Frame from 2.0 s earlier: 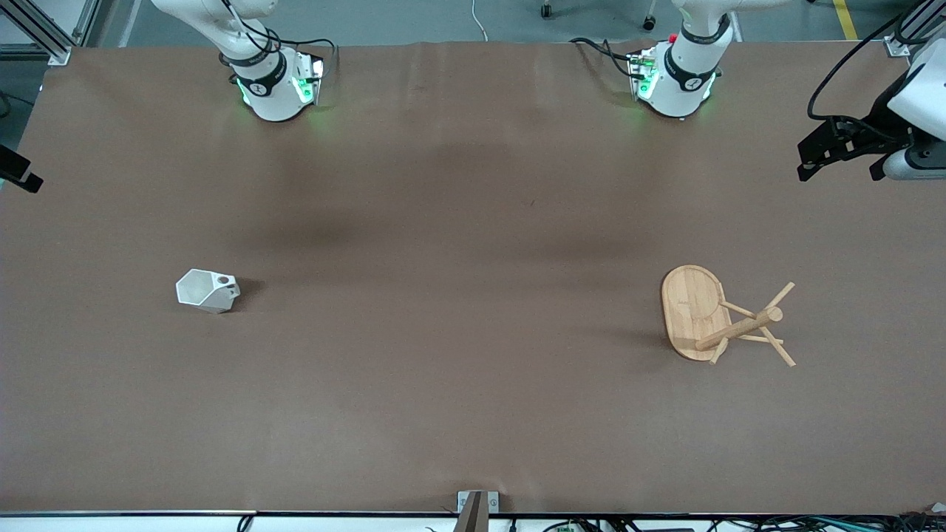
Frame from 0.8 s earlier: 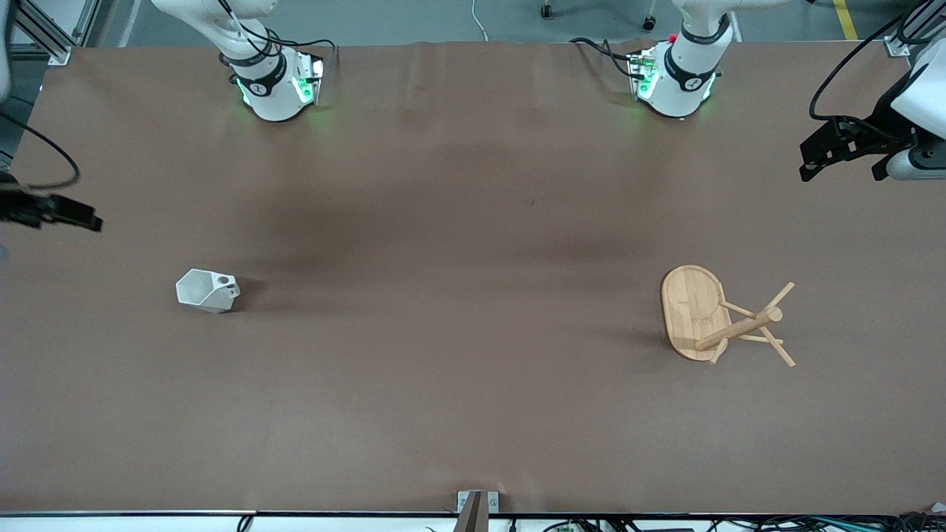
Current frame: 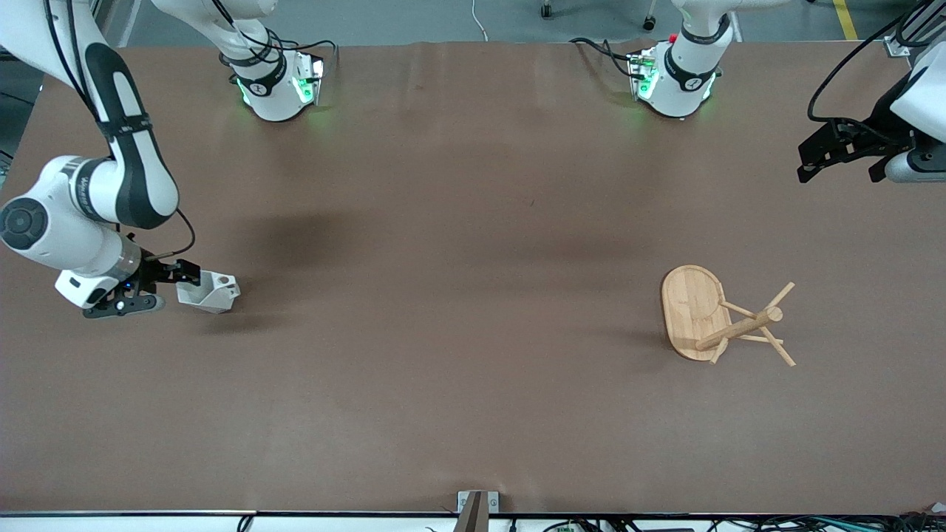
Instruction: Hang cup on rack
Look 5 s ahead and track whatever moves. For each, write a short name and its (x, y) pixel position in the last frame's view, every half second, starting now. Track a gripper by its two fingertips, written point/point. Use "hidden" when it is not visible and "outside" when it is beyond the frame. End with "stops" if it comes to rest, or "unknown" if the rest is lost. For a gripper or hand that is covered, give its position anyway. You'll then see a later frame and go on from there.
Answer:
white faceted cup: (208, 291) (208, 291) (208, 291) (215, 290) (256, 286) (383, 255) (471, 213) (500, 193) stops
robot's left gripper: (803, 178)/(869, 177) (803, 178)/(869, 177) (803, 178)/(868, 177) (803, 178)/(868, 178) (801, 178)/(866, 178) (749, 172)/(811, 179) (591, 126)/(644, 153) (516, 115)/(556, 156) (508, 139)/(534, 189) (507, 163)/(526, 213) (505, 164)/(523, 214)
robot's right gripper: (153, 288)/(194, 281) (169, 298)/(197, 292) (185, 298)/(194, 296) (184, 296)/(186, 296) (234, 296)/(236, 296) (368, 265)/(369, 265) (465, 219)/(465, 219) (495, 197)/(495, 196) stops

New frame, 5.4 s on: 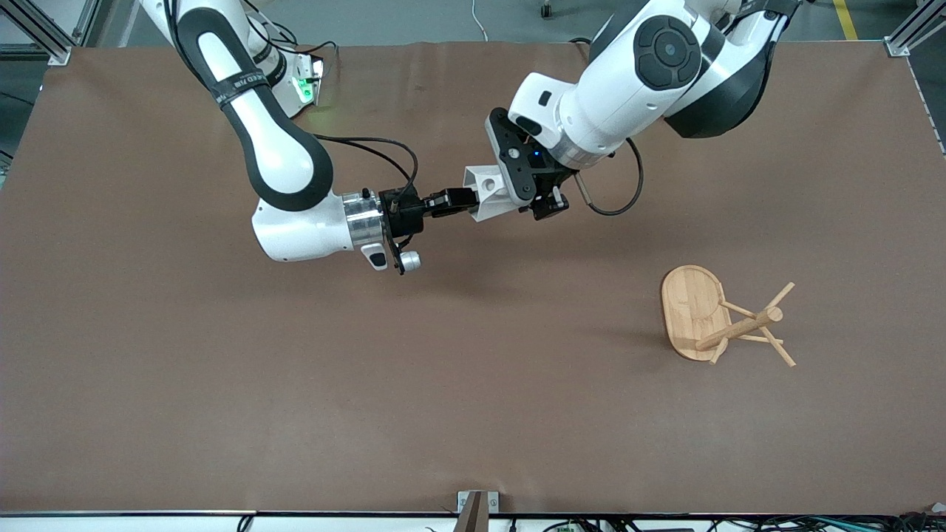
white faceted cup: (500, 191) (499, 192) (496, 197) (517, 222) (590, 269) (650, 290) (664, 294) (678, 297) (691, 302) (704, 307) (708, 312)
robot's left gripper: (509, 167)/(523, 207) (509, 168)/(524, 206) (509, 172)/(524, 210) (521, 190)/(548, 221) (585, 239)/(622, 256) (634, 262)/(671, 271) (652, 270)/(688, 278) (660, 270)/(694, 279) (671, 278)/(706, 286) (683, 283)/(717, 290) (687, 288)/(720, 294)
robot's right gripper: (496, 193)/(496, 193) (494, 190)/(498, 187) (405, 231)/(426, 224) (234, 269)/(271, 271) (70, 243)/(124, 250) (9, 179)/(67, 190) outside/(51, 188) stops

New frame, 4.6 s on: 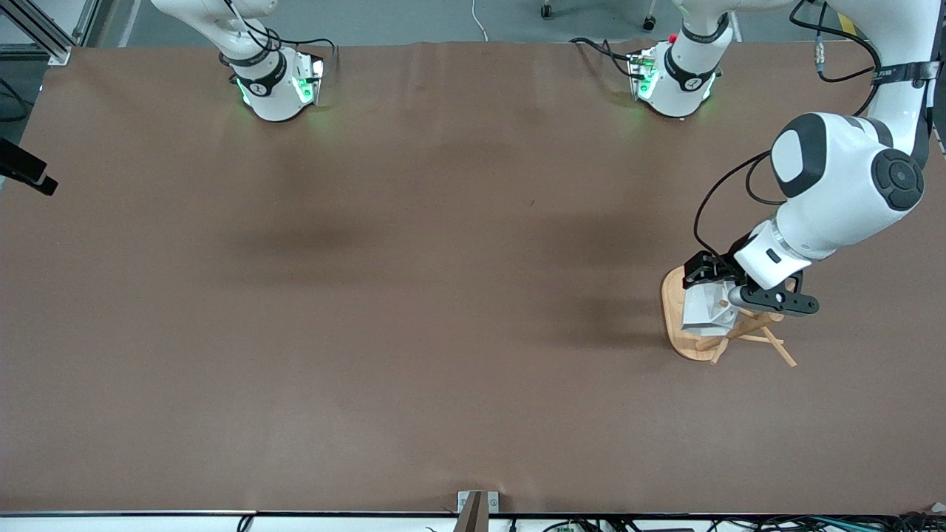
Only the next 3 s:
white faceted cup: (708, 309) (711, 315) (724, 334) stops
robot's left gripper: (687, 285)/(720, 291) (687, 289)/(719, 295) (690, 290)/(732, 296) (709, 263)/(755, 267) (764, 221)/(821, 226) (790, 168)/(852, 171) (798, 160)/(863, 161)

